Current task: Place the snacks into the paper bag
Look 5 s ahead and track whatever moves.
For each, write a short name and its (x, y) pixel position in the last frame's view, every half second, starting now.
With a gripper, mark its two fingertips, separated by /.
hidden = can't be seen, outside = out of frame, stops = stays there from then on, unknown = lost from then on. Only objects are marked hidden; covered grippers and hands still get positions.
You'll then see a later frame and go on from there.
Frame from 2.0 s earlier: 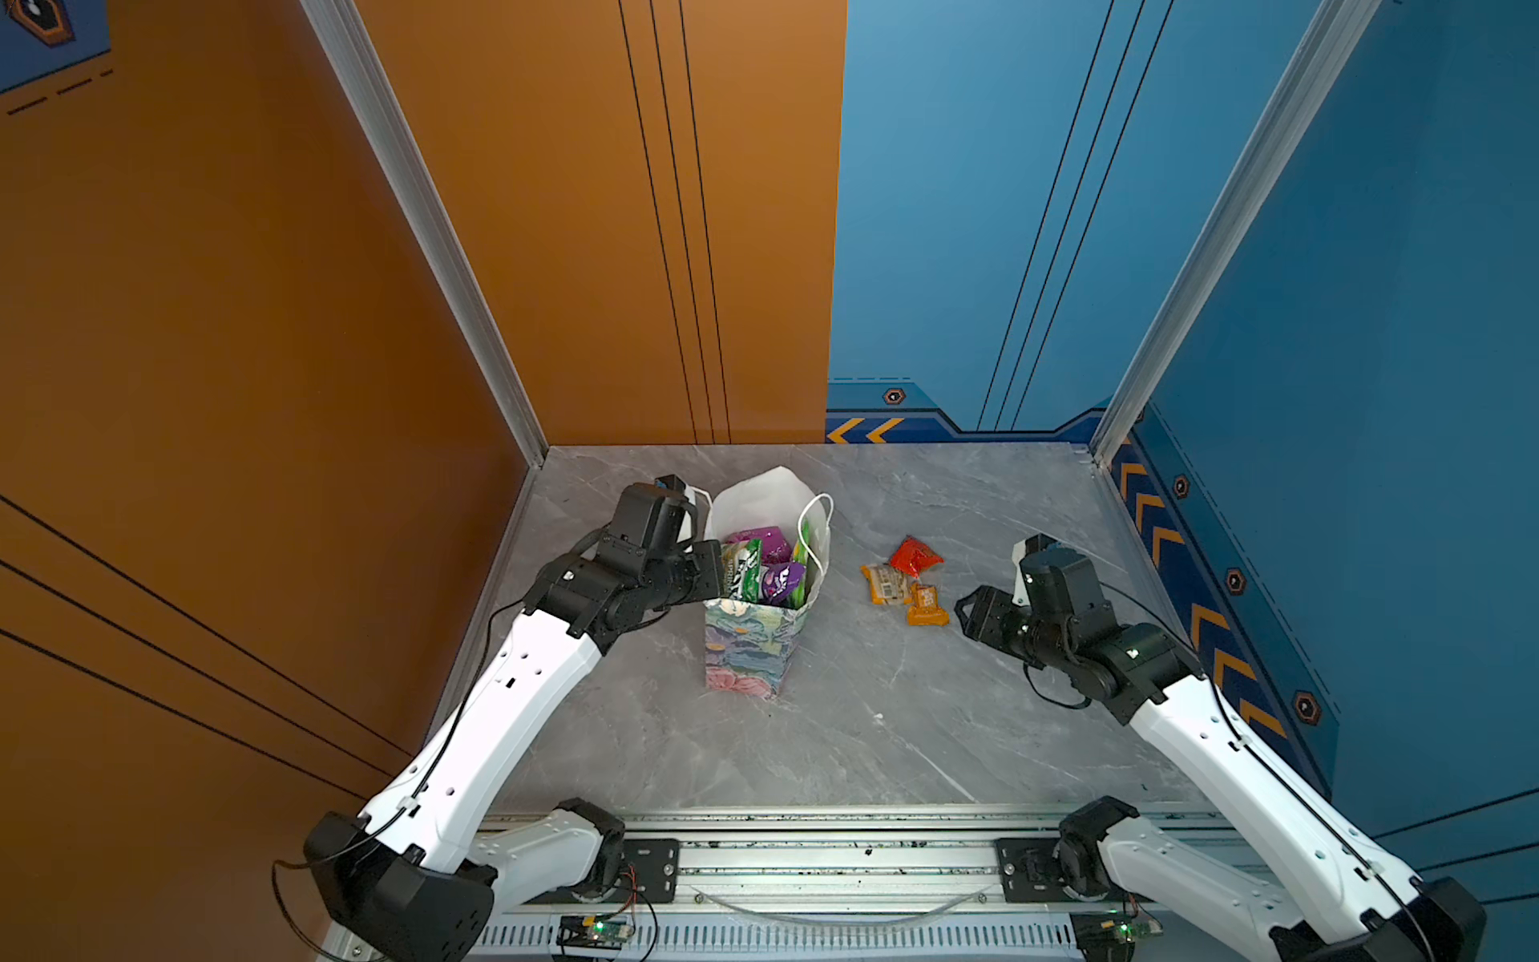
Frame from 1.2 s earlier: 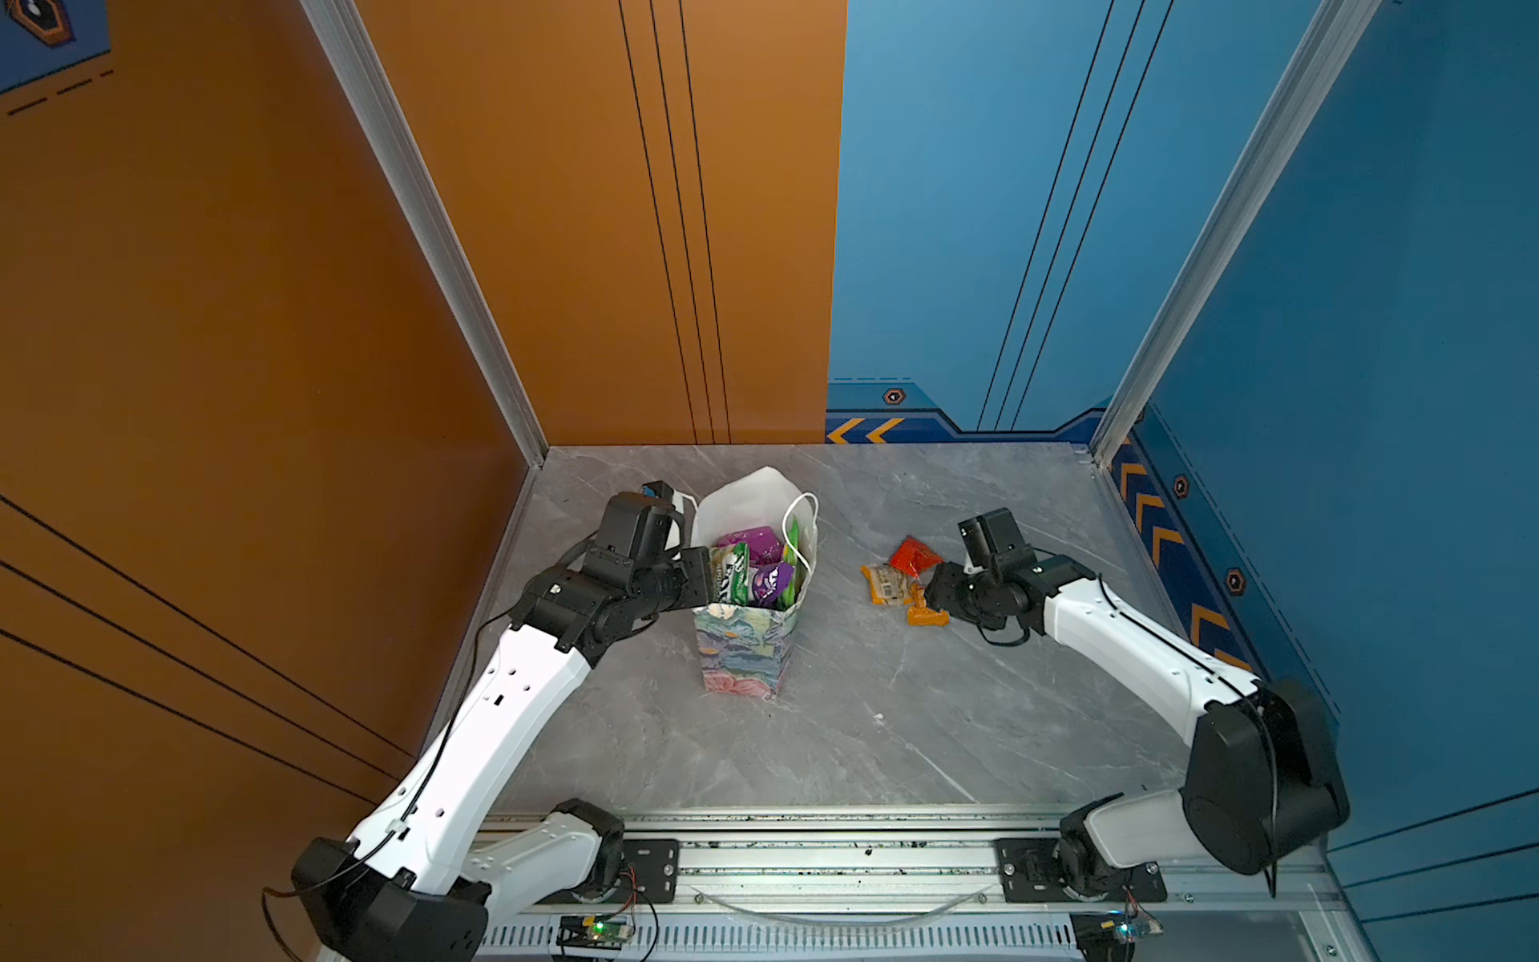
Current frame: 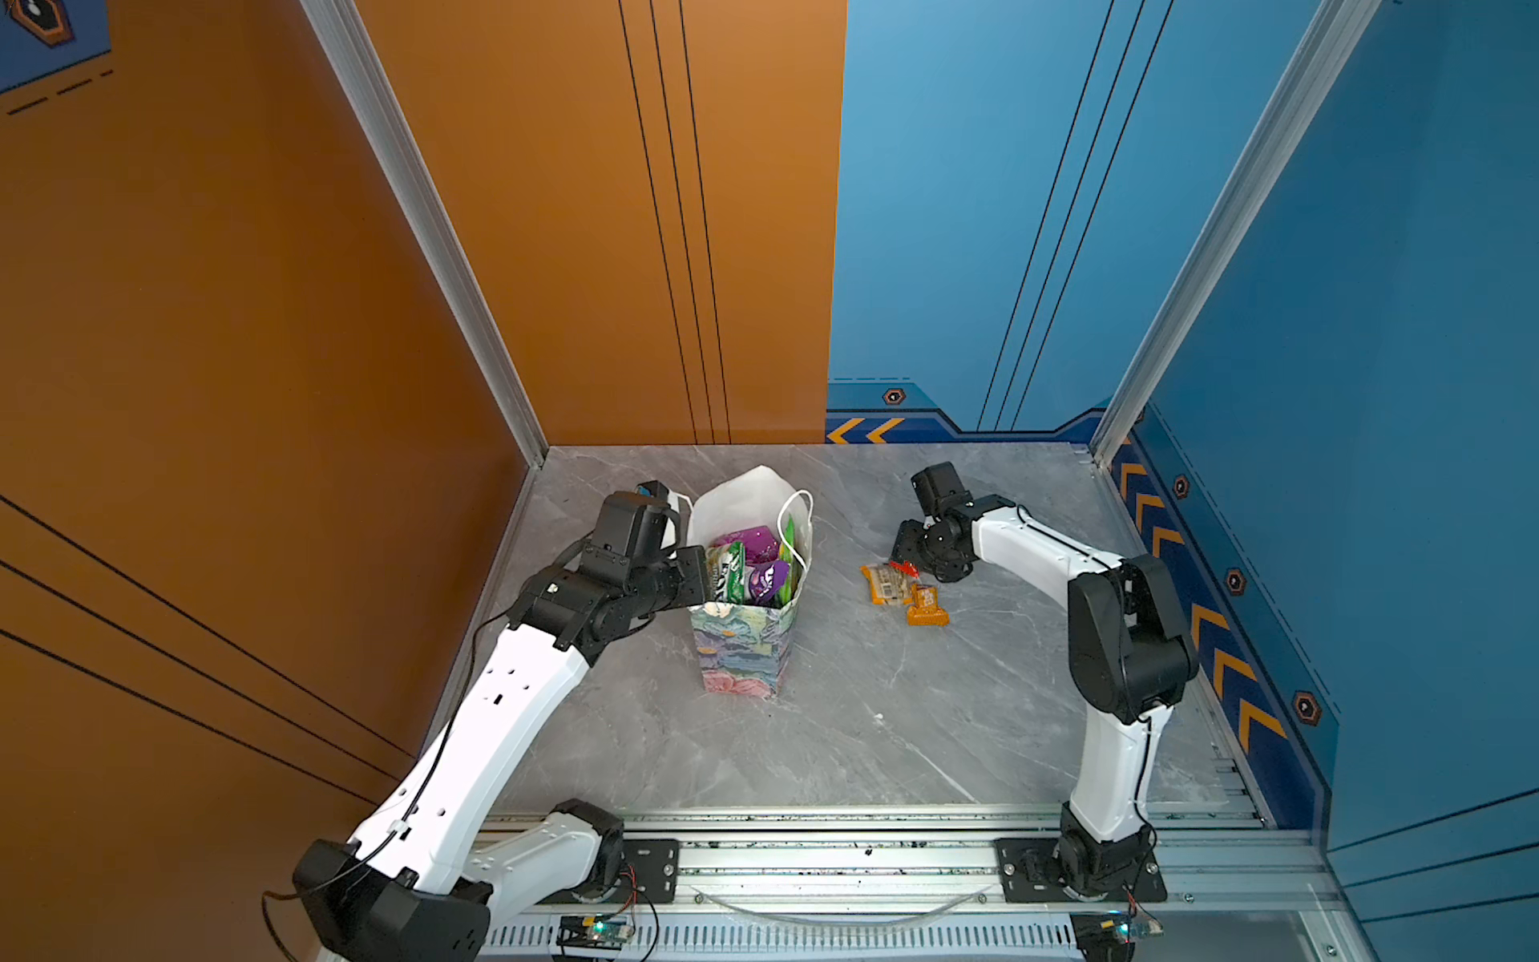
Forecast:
red snack packet: (914, 556) (909, 563) (914, 565) (928, 572) (923, 578) (917, 587) (892, 551) (774, 536) (753, 541) (765, 546) (772, 544)
robot's right gripper: (898, 553)/(933, 566) (899, 564)/(930, 575) (911, 572)/(920, 576) (931, 583)/(937, 585) (924, 594)/(930, 595) (923, 624)/(930, 624) (893, 580)/(900, 579) (789, 567)/(797, 562) (773, 567)/(780, 563) (790, 556)/(797, 553) (797, 549)/(805, 546)

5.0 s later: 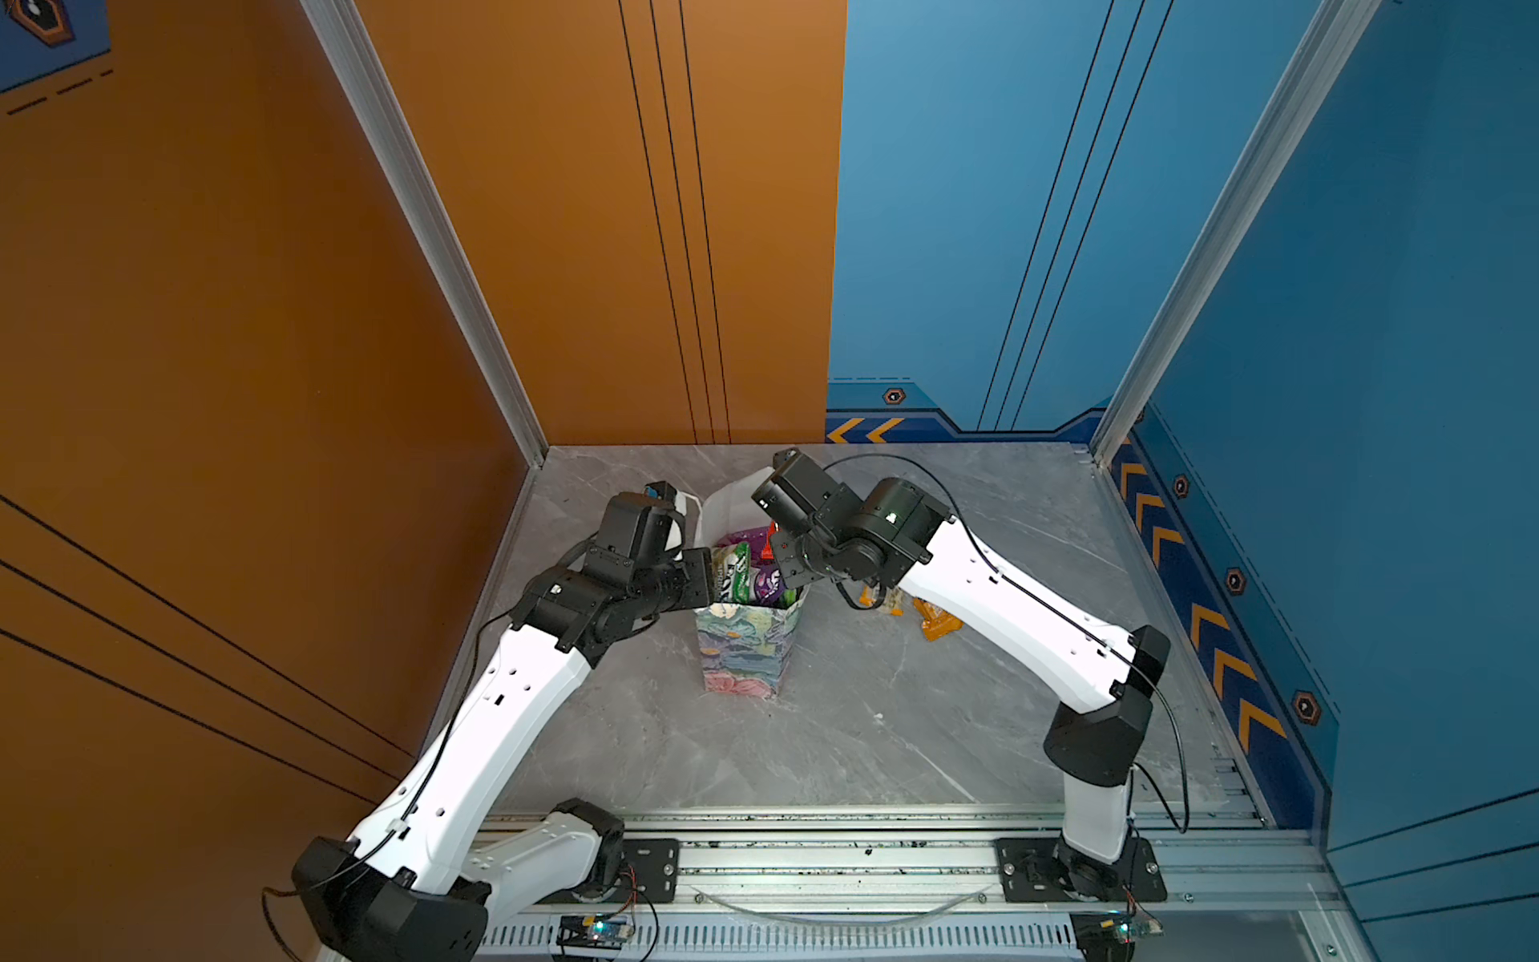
robot's right gripper: (797, 549)/(805, 546) (785, 536)/(792, 534) (779, 546)/(789, 542) (764, 551)/(786, 541) (758, 546)/(788, 532) (780, 564)/(818, 544) (880, 555)/(927, 543) (959, 572)/(1004, 578) (966, 589)/(1011, 600) (959, 607)/(1002, 620) (931, 609)/(969, 622)

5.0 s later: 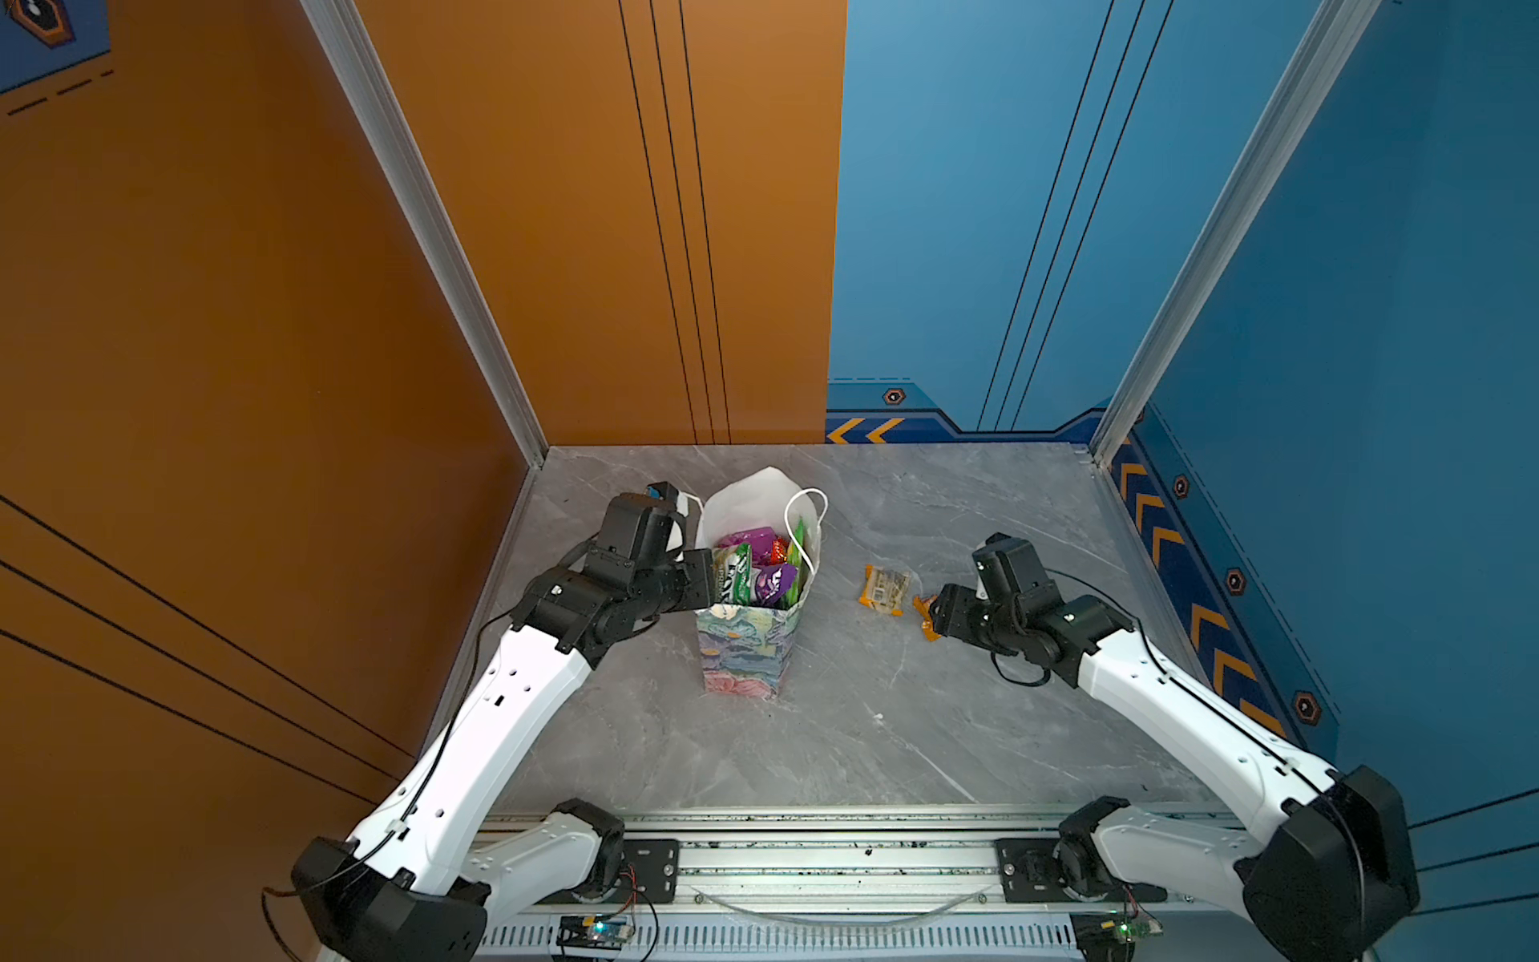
clear snack packet with orange edges: (882, 589) (882, 589) (882, 589) (882, 589) (882, 589) (887, 589) (894, 613) (900, 637) (907, 640) (909, 595) (890, 546)
robot's right gripper: (931, 609)/(969, 622) (901, 597)/(933, 609) (885, 588)/(914, 601) (885, 585)/(910, 597) (882, 587)/(896, 594) (887, 590)/(893, 593) (891, 628)/(898, 631) (900, 646)/(908, 648) (912, 644)/(920, 646) (915, 606)/(923, 609) (892, 554)/(900, 555)

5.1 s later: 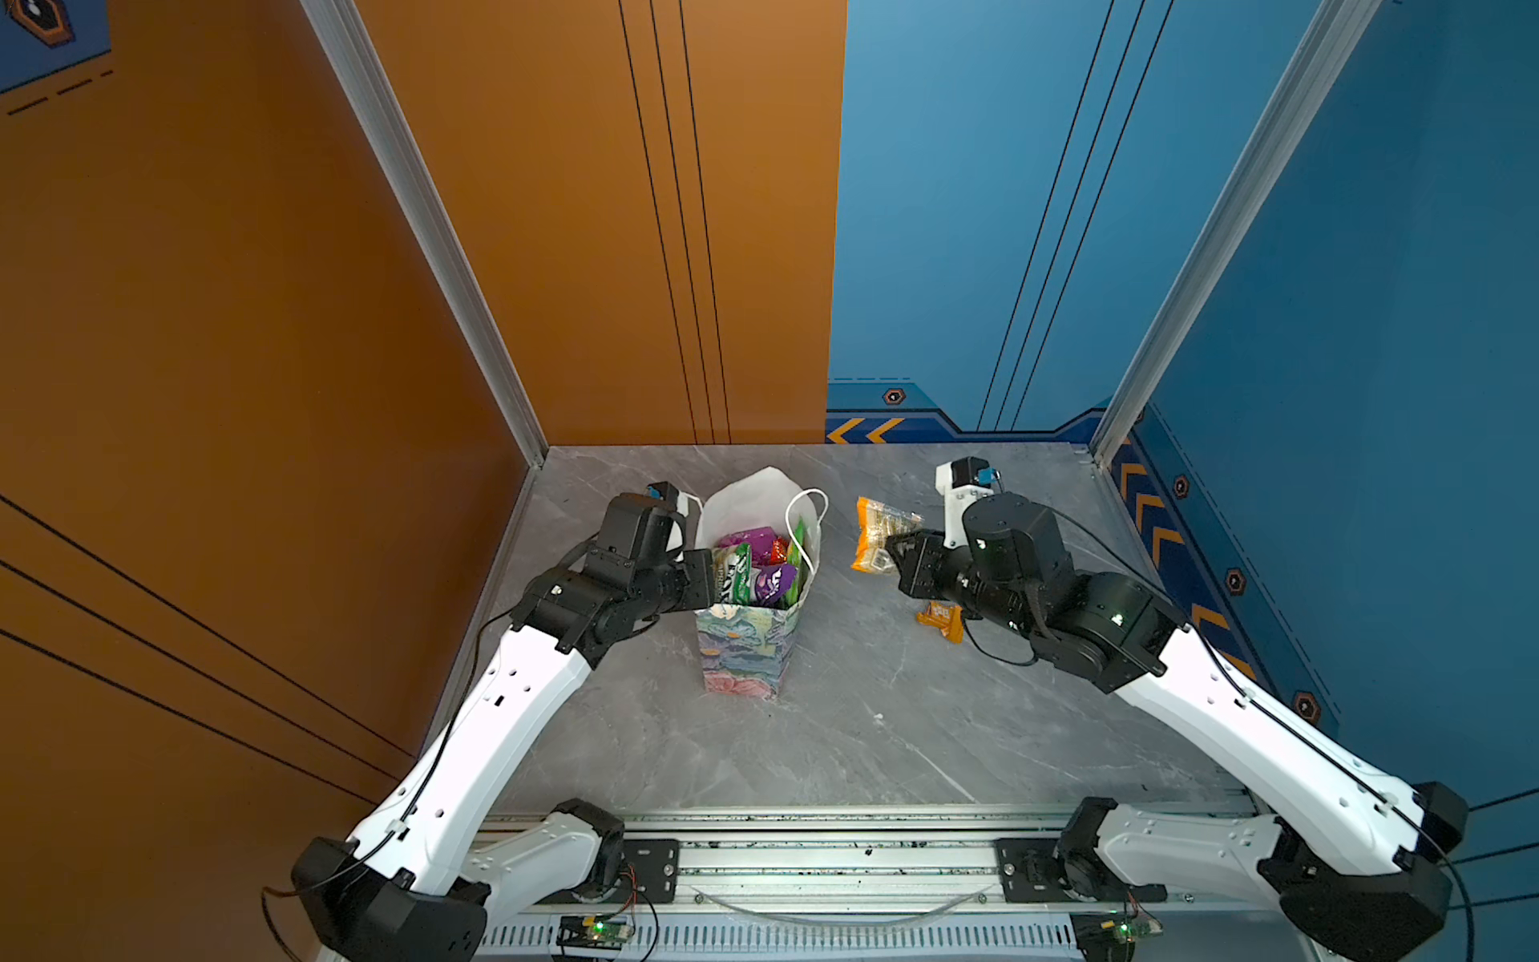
clear snack packet with orange edges: (885, 536) (837, 518) (759, 544) (754, 553) (761, 553) (762, 553) (760, 553) (757, 553) hidden (767, 551) (767, 551)
robot's right gripper: (888, 543)/(895, 544) (841, 516)/(849, 516) (759, 549)/(767, 546) (767, 549)/(774, 546) (776, 549)/(783, 547) (779, 552)/(786, 550) (764, 556)/(772, 554) (755, 563)/(775, 556) (744, 570)/(781, 554) (802, 575)/(845, 558) (961, 580)/(1006, 585)

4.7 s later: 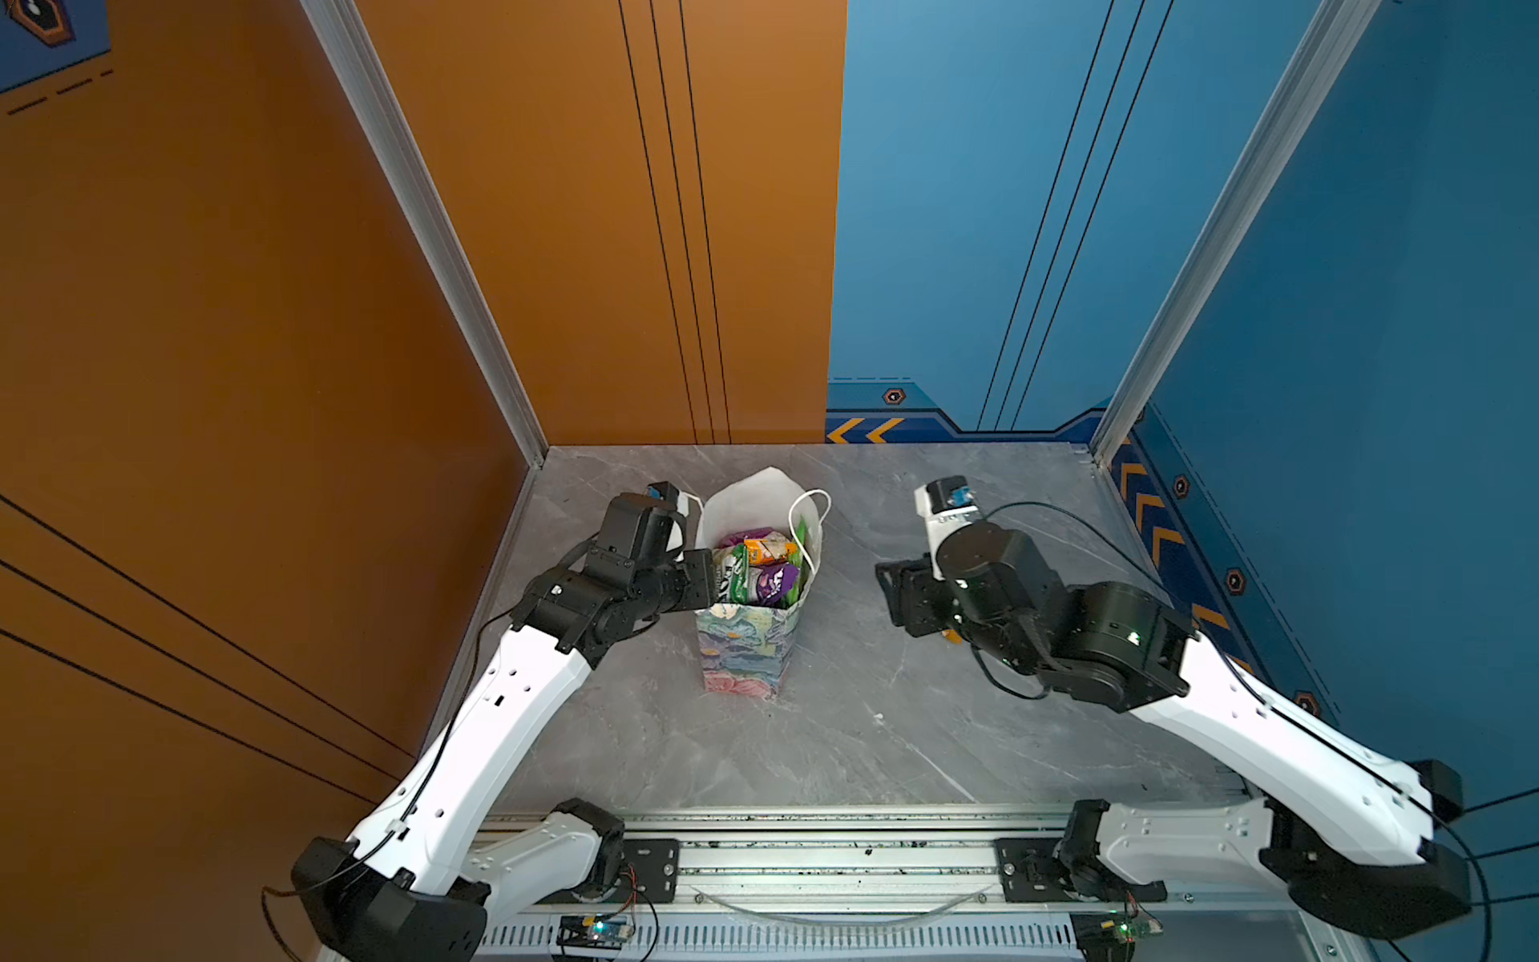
orange snack packet: (943, 620) (943, 620) (943, 620) (943, 620) (943, 620) (943, 620) hidden hidden hidden hidden (880, 570)
robot's right gripper: (877, 570)/(922, 560) (982, 594)/(1025, 606) (966, 617)/(1012, 635) (943, 622)/(990, 638) (919, 612)/(968, 624) (910, 613)/(956, 624) (908, 612)/(946, 618) (911, 614)/(937, 617) (915, 636)/(941, 638) (889, 663)/(916, 661) (867, 605)/(896, 602)

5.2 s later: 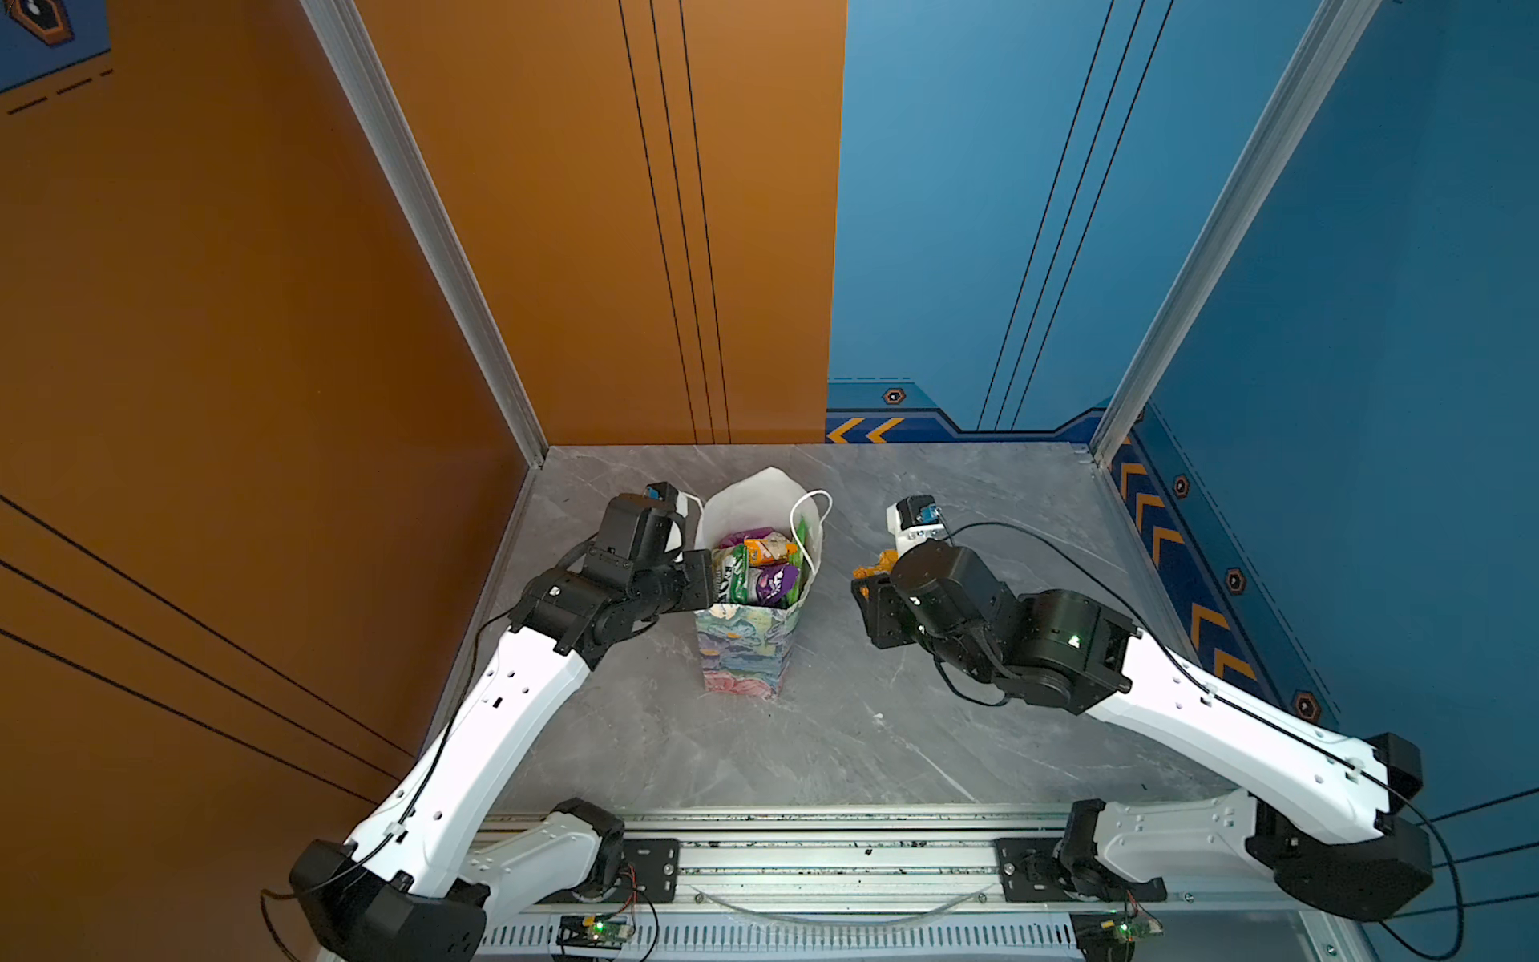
orange snack packet: (880, 570) (813, 556) (777, 558) hidden hidden hidden (774, 577) stops
robot's right gripper: (855, 587)/(886, 583) (799, 576)/(831, 565) (755, 577)/(787, 564) (748, 566)/(778, 554) (747, 564)/(780, 552) (739, 567)/(782, 551) (775, 543)/(822, 530) (809, 549)/(859, 540) (796, 559)/(838, 551) (803, 553)/(814, 551) (812, 545)/(814, 545)

